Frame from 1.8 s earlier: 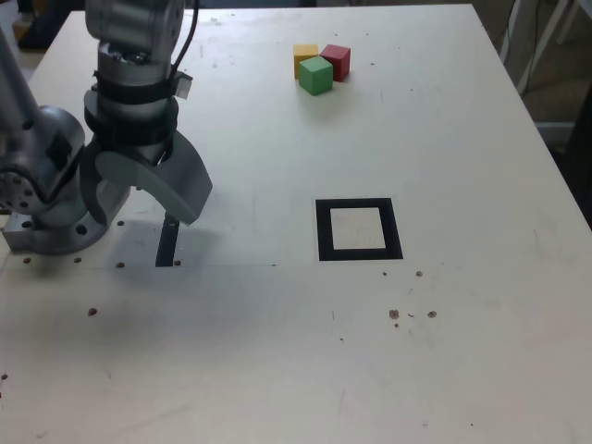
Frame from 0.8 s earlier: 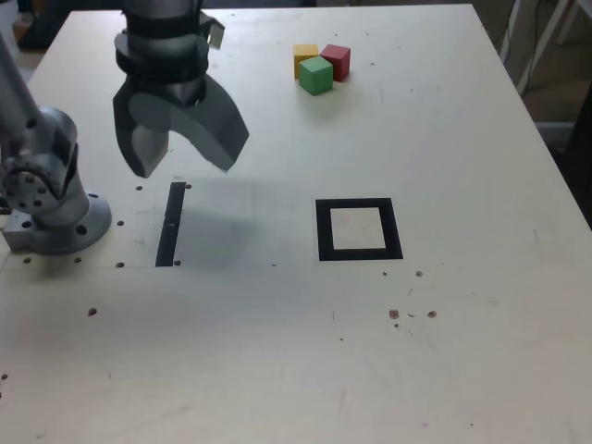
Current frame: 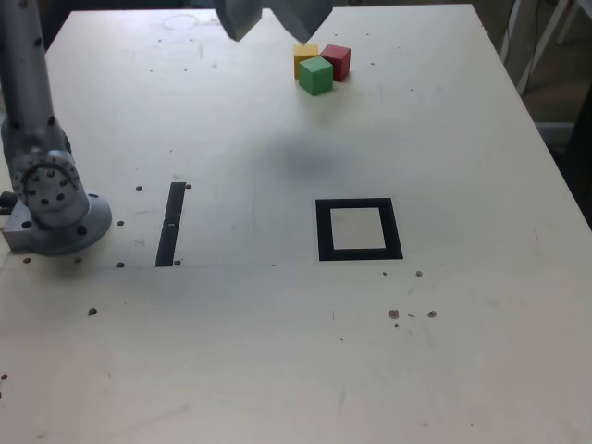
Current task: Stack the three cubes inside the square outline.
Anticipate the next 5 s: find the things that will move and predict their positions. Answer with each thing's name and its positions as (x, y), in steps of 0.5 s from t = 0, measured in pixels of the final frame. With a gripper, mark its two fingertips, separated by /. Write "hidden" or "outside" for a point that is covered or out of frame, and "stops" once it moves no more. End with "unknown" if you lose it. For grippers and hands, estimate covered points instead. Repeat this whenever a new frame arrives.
gripper: (318, 61)/(253, 29) (327, 47)/(280, 4) (339, 46)/(303, 5) (356, 53)/(331, 12) (348, 67)/(325, 29) (353, 76)/(329, 40) (358, 77)/(335, 41) (355, 83)/(333, 47) (351, 85)/(331, 54) (348, 78)/(335, 58) (346, 71)/(336, 55)

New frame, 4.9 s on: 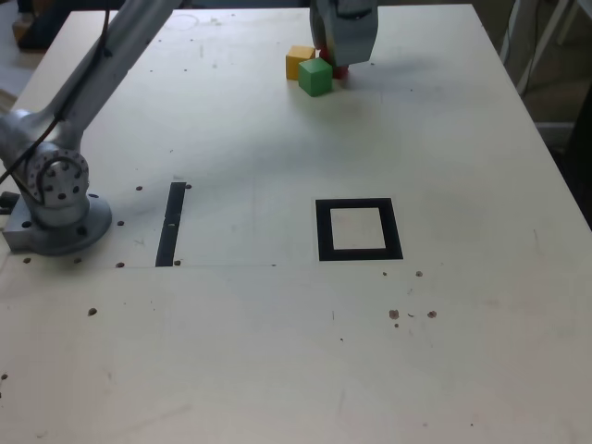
red cube: (334, 61) (330, 62) (331, 55) (303, 68) (282, 117) (303, 187) (322, 244) (322, 248) stops
gripper: (347, 71)/(336, 55) (344, 72)/(333, 56) (347, 63)/(334, 46) (321, 77)/(303, 57) (285, 130)/(269, 107) (333, 178)/(312, 156) (367, 187)/(339, 167) (376, 176)/(314, 128) (355, 179)/(274, 144) (353, 185)/(260, 176) (367, 227)/(277, 218)

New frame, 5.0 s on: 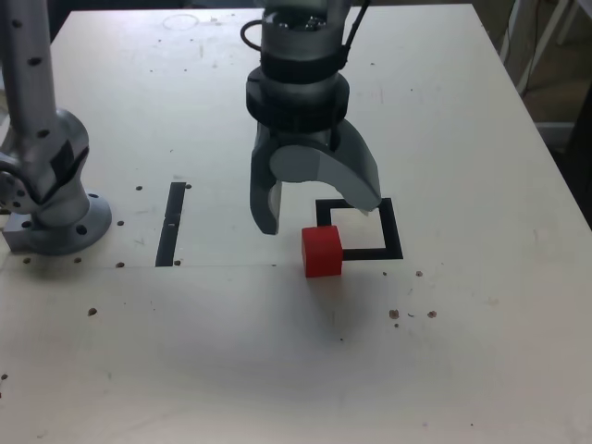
red cube: (322, 252) (322, 252) (322, 252) (324, 248) (325, 244) (342, 228) (356, 215) stops
gripper: (367, 227)/(277, 218) (365, 247)/(284, 238) (342, 262)/(295, 258) (327, 255)/(301, 254) (323, 253)/(306, 253) (348, 220)/(331, 220) (361, 214)/(344, 215) (410, 213)/(338, 216) (409, 195)/(329, 200) (374, 150)/(297, 149) (356, 83)/(284, 83)

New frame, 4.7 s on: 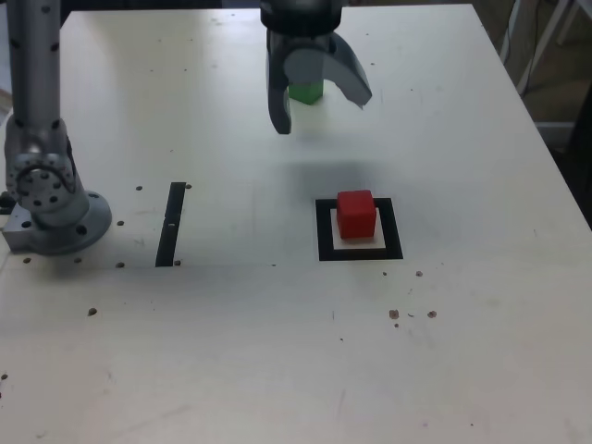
yellow cube: hidden (297, 66) (297, 66) (297, 66) (297, 66) (297, 66) (294, 66) (293, 65) (292, 57) (305, 28) (308, 43)
gripper: (364, 126)/(289, 125) (346, 64)/(277, 65) (353, 37)/(291, 35) (335, 40)/(275, 34) (333, 61)/(277, 52) (325, 72)/(277, 65) (318, 78)/(277, 71) (307, 77)/(279, 72) (304, 69)/(281, 66) (321, 28)/(294, 25) (333, 46)/(303, 40)

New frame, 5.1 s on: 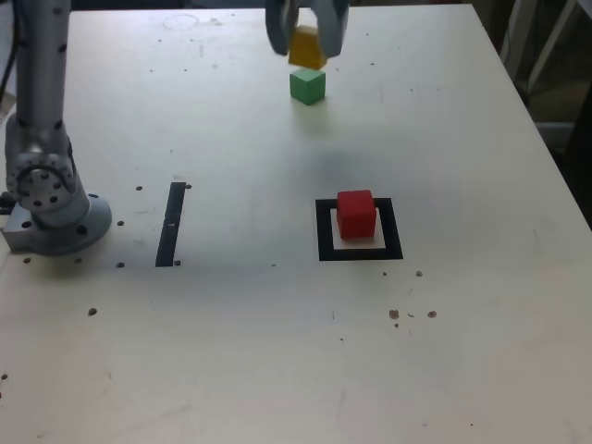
yellow cube: (308, 48) (315, 90) (330, 127) (344, 162) (352, 173) (358, 180) (360, 189) stops
gripper: (328, 58)/(298, 52) (338, 101)/(304, 94) (353, 135)/(317, 131) (367, 170)/(332, 168) (382, 185)/(348, 184) (382, 186)/(345, 185) (400, 192)/(343, 188) (416, 187)/(331, 181) (363, 99)/(283, 91) (318, 60)/(248, 51) (331, 64)/(268, 53)

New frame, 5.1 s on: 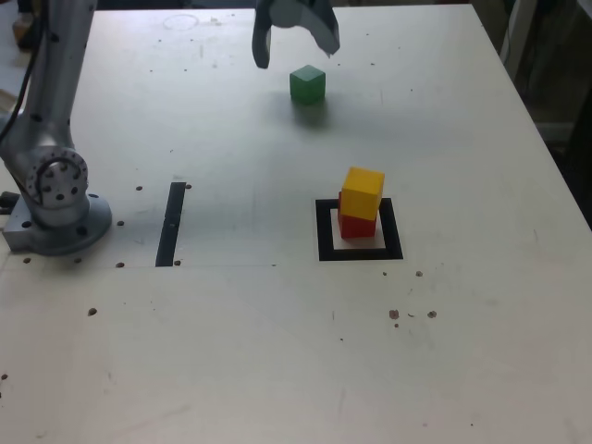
green cube: (307, 85) (307, 85) (307, 85) (309, 85) (308, 85) (312, 68) (323, 51) (338, 69) (323, 144) (244, 195) (174, 184)
gripper: (331, 72)/(269, 60) (340, 94)/(281, 82) (338, 107)/(286, 97) (341, 105)/(291, 96) (318, 102)/(294, 97) (315, 98)/(298, 95) (335, 57)/(315, 54) (347, 77)/(324, 72) (357, 127)/(331, 121) (364, 138)/(334, 130) (353, 152)/(269, 124)

